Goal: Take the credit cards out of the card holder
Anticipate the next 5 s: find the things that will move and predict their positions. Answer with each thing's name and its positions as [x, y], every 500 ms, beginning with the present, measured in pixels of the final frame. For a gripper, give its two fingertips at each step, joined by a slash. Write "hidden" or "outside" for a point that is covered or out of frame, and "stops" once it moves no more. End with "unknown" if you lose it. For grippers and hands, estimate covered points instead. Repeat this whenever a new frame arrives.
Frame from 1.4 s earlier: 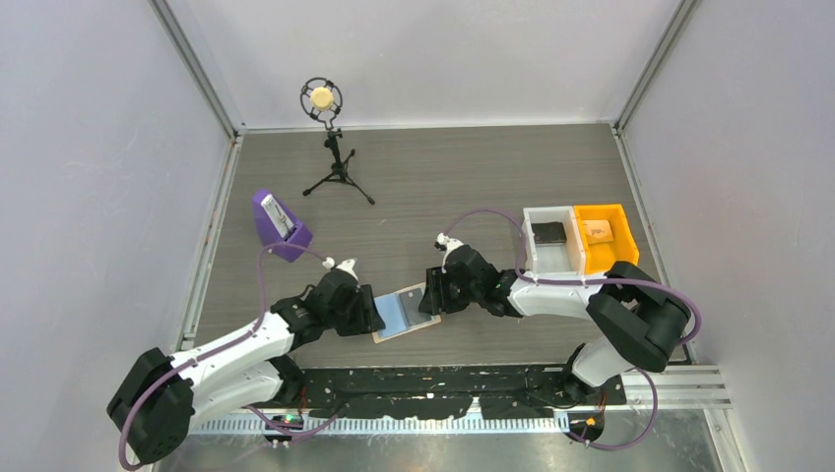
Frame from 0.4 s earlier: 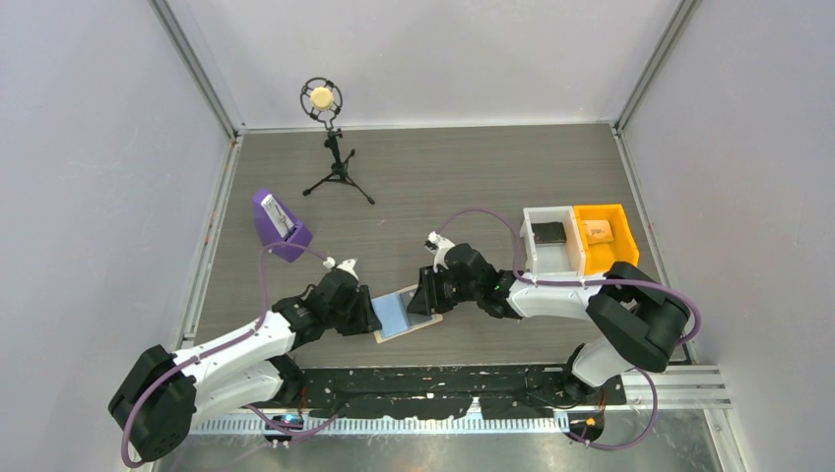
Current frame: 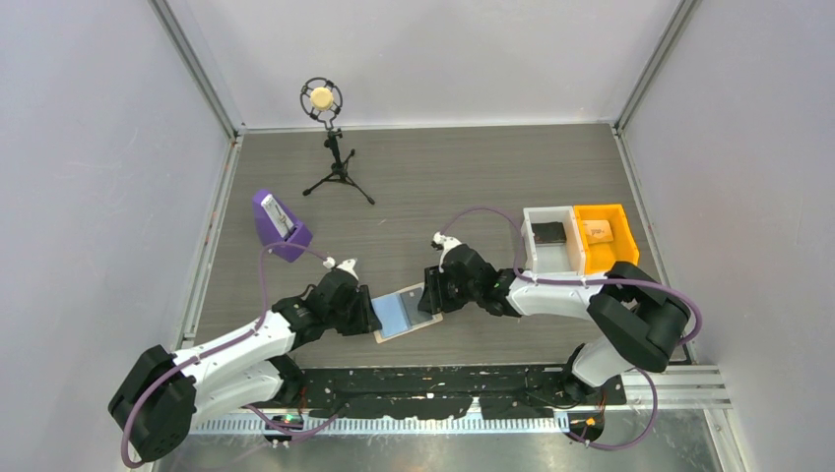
black credit card: [416, 306] [415, 306] [414, 306] [412, 305] [407, 306] [392, 313] [393, 313] [393, 313] [393, 313] [395, 312] [404, 308]
robot's right gripper: [419, 307]/[430, 304] [419, 305]/[431, 302] [413, 307]/[419, 305] [405, 312]/[415, 309] [397, 315]/[406, 311] [390, 317]/[400, 311] [404, 303]/[411, 301] [403, 309]/[410, 306] [400, 309]/[407, 307] [402, 306]/[403, 306] [414, 300]/[414, 300]

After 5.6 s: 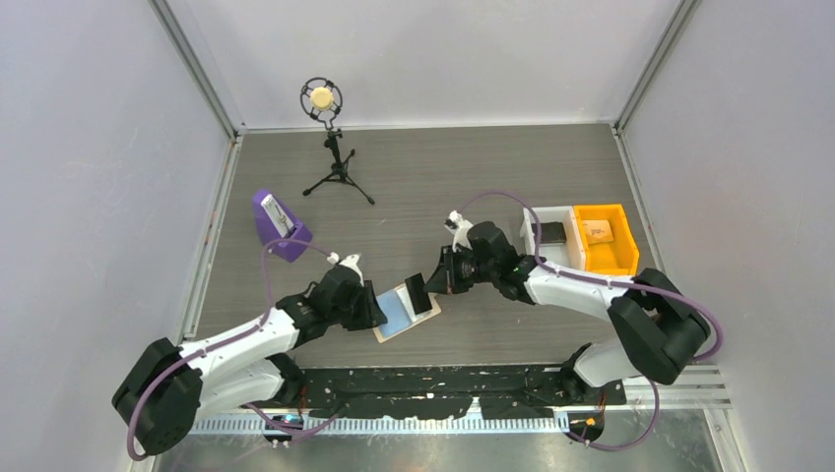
black credit card: [417, 293] [421, 288] [423, 286] [424, 287] [425, 289] [426, 288] [438, 318] [441, 331] [443, 342] stops
robot's left gripper: [377, 319]/[385, 318] [382, 293]/[397, 299] [405, 293]/[418, 310] [412, 289]/[422, 303] [415, 295]/[415, 296] [416, 296]/[416, 297] [423, 328]/[423, 329] [427, 345]/[427, 345] [426, 350]/[427, 351] [426, 349]/[426, 350] [416, 337]/[429, 358]
robot's right gripper: [426, 288]/[426, 288] [431, 284]/[431, 284] [432, 282]/[432, 282] [432, 283]/[433, 283] [435, 281]/[442, 283] [450, 275]/[458, 270] [448, 291]/[450, 285] [444, 323]/[444, 317] [443, 333]/[442, 328] stops

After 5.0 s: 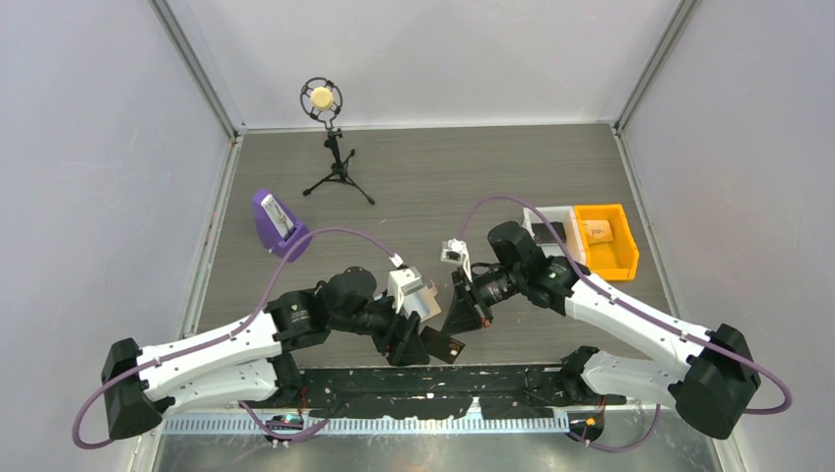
black credit card: [442, 346] [451, 269] [512, 212] hidden hidden hidden hidden hidden hidden [548, 233] hidden
robot's left gripper: [416, 337]/[429, 358] [384, 303]/[412, 330] [330, 277]/[368, 299] [322, 280]/[360, 302] [317, 283]/[355, 304] [316, 284]/[354, 305] [317, 285]/[354, 306] [317, 285]/[354, 306] [317, 285]/[354, 306] [317, 285]/[354, 306] [317, 281]/[355, 299]
robot's right gripper: [442, 332]/[442, 332] [459, 262]/[459, 262] [522, 210]/[522, 210] [569, 217]/[569, 218] [562, 232]/[562, 232] [557, 233]/[557, 234] [558, 229]/[559, 232] [556, 227]/[557, 233] [554, 224]/[558, 234] [556, 213]/[564, 226] [507, 207]/[529, 214]

